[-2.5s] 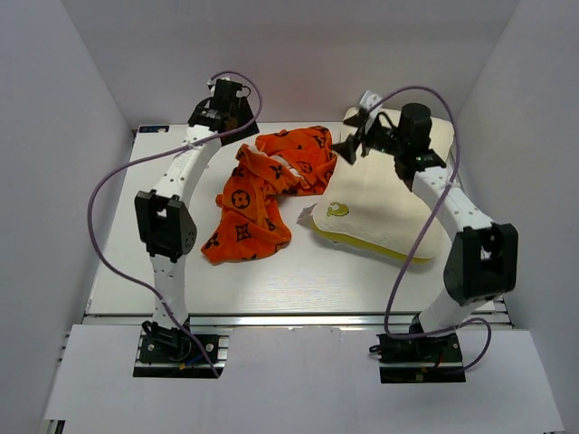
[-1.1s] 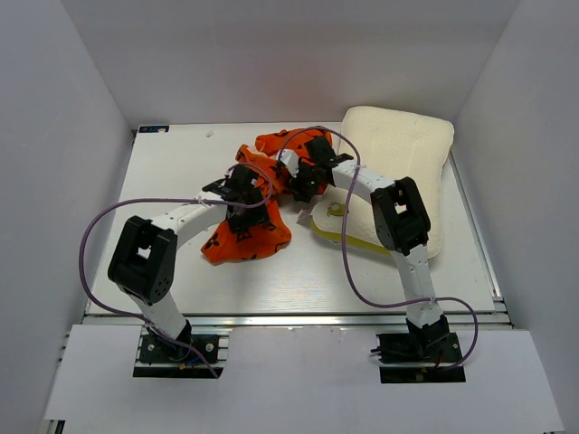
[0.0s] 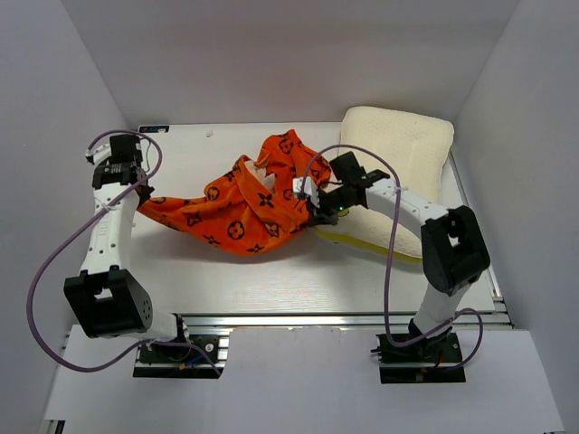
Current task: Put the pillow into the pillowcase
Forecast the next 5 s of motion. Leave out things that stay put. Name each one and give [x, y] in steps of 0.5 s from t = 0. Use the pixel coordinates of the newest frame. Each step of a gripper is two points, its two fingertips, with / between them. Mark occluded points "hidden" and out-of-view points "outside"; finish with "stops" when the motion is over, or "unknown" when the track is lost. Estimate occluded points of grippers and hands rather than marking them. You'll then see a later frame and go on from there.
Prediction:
orange patterned pillowcase: [250, 203] [250, 215] [250, 228] [251, 239] [251, 238] [251, 238] [251, 238] [251, 238] [251, 238] [251, 238] [244, 236]
cream pillow with yellow edge: [386, 183] [386, 183] [386, 183] [386, 183] [386, 183] [386, 183] [386, 183] [384, 181] [380, 178] [377, 175] [360, 182]
robot's left gripper: [134, 204]/[134, 204] [129, 207]/[142, 196] [202, 186]/[220, 177] [250, 187]/[269, 183] [258, 197]/[274, 196] [267, 194]/[267, 194] [266, 192]/[266, 192] [258, 185]/[258, 185] [256, 186]/[256, 186] [255, 188]/[255, 188] [252, 178]/[252, 178]
robot's right gripper: [306, 225]/[306, 225] [316, 277]/[316, 277] [318, 296]/[317, 294] [330, 251]/[338, 222] [346, 208]/[367, 191] [354, 209]/[365, 182] [349, 228]/[347, 200] [344, 236]/[348, 210] [345, 214]/[345, 214] [328, 180]/[328, 180] [302, 199]/[302, 199]

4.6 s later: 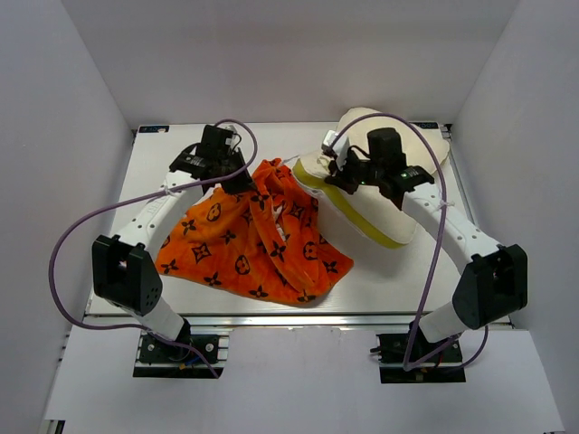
orange patterned pillowcase: [252, 238] [243, 236] [234, 234] [228, 228] [226, 226] [226, 226] [226, 226] [226, 226] [225, 224] [222, 219] [220, 222]
cream pillow with yellow edge: [376, 175] [358, 183] [339, 191] [335, 178] [330, 178] [329, 178] [329, 178] [329, 178] [327, 177] [320, 176] [313, 185]
robot's left gripper: [255, 187]/[255, 187] [252, 178]/[252, 178] [254, 171]/[254, 171] [255, 170]/[255, 170] [236, 152]/[252, 142] [252, 240]/[269, 233] [256, 241]/[272, 234] [258, 237]/[263, 235] [261, 233]/[261, 233] [261, 233]/[261, 233] [271, 204]/[271, 204]
robot's right gripper: [325, 179]/[325, 179] [301, 199]/[301, 199] [265, 199]/[265, 199] [254, 175]/[254, 175] [292, 173]/[299, 158] [321, 232]/[321, 202] [314, 250]/[314, 222] [311, 243]/[313, 216] [299, 226]/[299, 225] [272, 197]/[272, 197] [258, 224]/[258, 224]

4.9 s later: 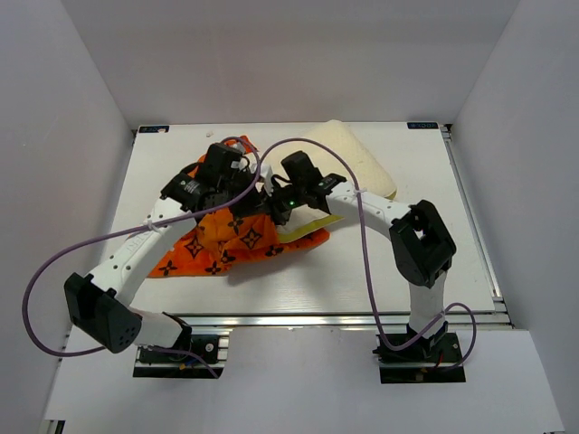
orange patterned pillowcase: [221, 221] [218, 227] [217, 229] [216, 231] [215, 232] [215, 233] stops
cream pillow with yellow edge: [314, 183] [309, 191] [307, 196] [306, 199] [307, 204] [313, 212] [319, 220] [325, 226] [327, 231] stops
robot's left gripper: [270, 209]/[270, 209] [272, 225]/[272, 225] [271, 238]/[271, 238] [245, 183]/[267, 172] [227, 188]/[249, 179] [232, 192]/[240, 190] [263, 158]/[263, 158] [295, 192]/[295, 192] [283, 166]/[303, 158] [251, 249]/[271, 248] [256, 256]/[267, 257]
robot's right gripper: [259, 224]/[259, 224] [252, 234]/[252, 234] [297, 202]/[302, 186] [302, 177]/[314, 156] [266, 183]/[271, 161] [273, 178]/[273, 178] [287, 184]/[287, 184] [299, 178]/[299, 178] [316, 189]/[328, 177] [306, 274]/[307, 245] [309, 267]/[315, 240]

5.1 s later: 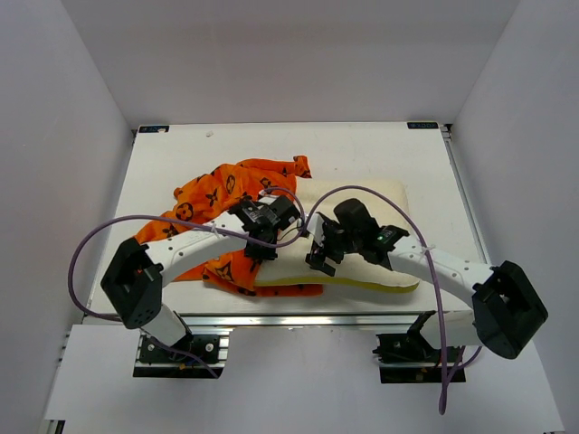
orange patterned pillowcase: [219, 235] [219, 230] [212, 212] [210, 217] [209, 215] [207, 216] [206, 217] [206, 217] [217, 204] [236, 180] [255, 156]
cream pillow with yellow edge: [327, 232] [326, 232] [299, 194] [292, 219] [285, 218] [281, 222] [280, 222] [280, 223] [287, 217] [298, 204] [310, 191]
robot's left gripper: [257, 256]/[265, 257] [276, 233]/[276, 233] [259, 228]/[259, 228] [270, 219]/[270, 219] [237, 232]/[254, 223] [235, 167]/[259, 159] [245, 181]/[260, 181] [251, 182]/[251, 182] [281, 164]/[281, 164] [300, 135]/[300, 135] [353, 109]/[353, 109]
robot's right gripper: [309, 267]/[315, 239] [302, 248]/[302, 248] [289, 182]/[289, 182] [261, 220]/[261, 220] [250, 243]/[258, 230] [288, 183]/[301, 161] [289, 182]/[304, 167] [289, 192]/[301, 178] [287, 177]/[287, 177] [289, 146]/[289, 146] [329, 106]/[329, 106]

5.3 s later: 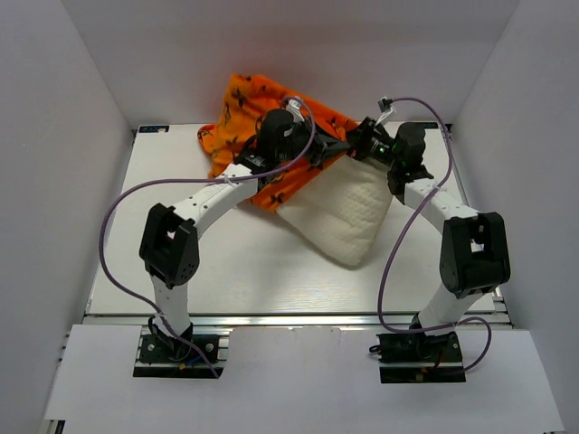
orange patterned pillowcase: [265, 143] [262, 168] [262, 171] [262, 169] [261, 165] [259, 160] [248, 158] [229, 164] [224, 177] [222, 184] [220, 181]
cream pillow with yellow edge: [317, 184] [307, 208] [303, 211] [303, 209] [301, 205] [300, 201] [297, 186] [288, 176] [279, 189] [275, 196] [273, 193]
robot's left gripper: [350, 147]/[350, 147] [315, 167]/[323, 158] [270, 147]/[291, 139] [221, 244]/[244, 238] [234, 230]/[251, 227] [245, 219]/[245, 219] [267, 179]/[267, 179] [292, 185]/[292, 185] [266, 241]/[282, 234] [238, 243]/[257, 230] [235, 263]/[253, 246]
robot's right gripper: [326, 139]/[326, 139] [333, 158]/[347, 156] [304, 191]/[317, 169] [282, 252]/[297, 231] [282, 251]/[297, 231] [286, 238]/[286, 238] [269, 171]/[269, 171] [283, 187]/[283, 187] [277, 227]/[288, 212] [304, 233]/[311, 202] [298, 265]/[303, 236]

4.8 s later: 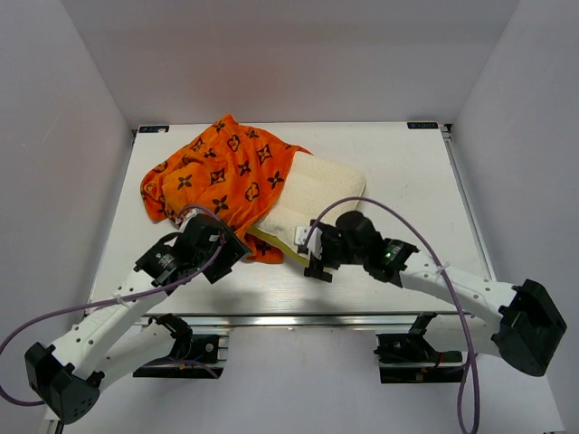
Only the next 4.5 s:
orange patterned pillowcase: [222, 184] [218, 178] [194, 159] [207, 139] [217, 127] [227, 122] [248, 139] [269, 156] [277, 172] [278, 175]
cream pillow with yellow edge: [275, 196] [271, 189] [248, 166] [264, 159] [270, 158] [272, 160] [279, 169] [286, 177] [291, 190] [292, 193]
robot's left gripper: [232, 267]/[250, 251] [231, 257]/[248, 239] [213, 239]/[227, 224] [219, 224]/[241, 210] [233, 183]/[258, 174] [245, 167]/[251, 165] [302, 104]/[302, 104] [369, 116]/[369, 116] [354, 162]/[366, 155] [294, 159]/[319, 161]
robot's right gripper: [304, 269]/[308, 239] [297, 245]/[300, 231] [271, 160]/[272, 158] [291, 144]/[292, 145] [308, 149]/[308, 151] [308, 154]/[308, 155] [307, 140]/[307, 141] [310, 132]/[310, 133] [352, 160]/[362, 169] [381, 169]/[399, 160]

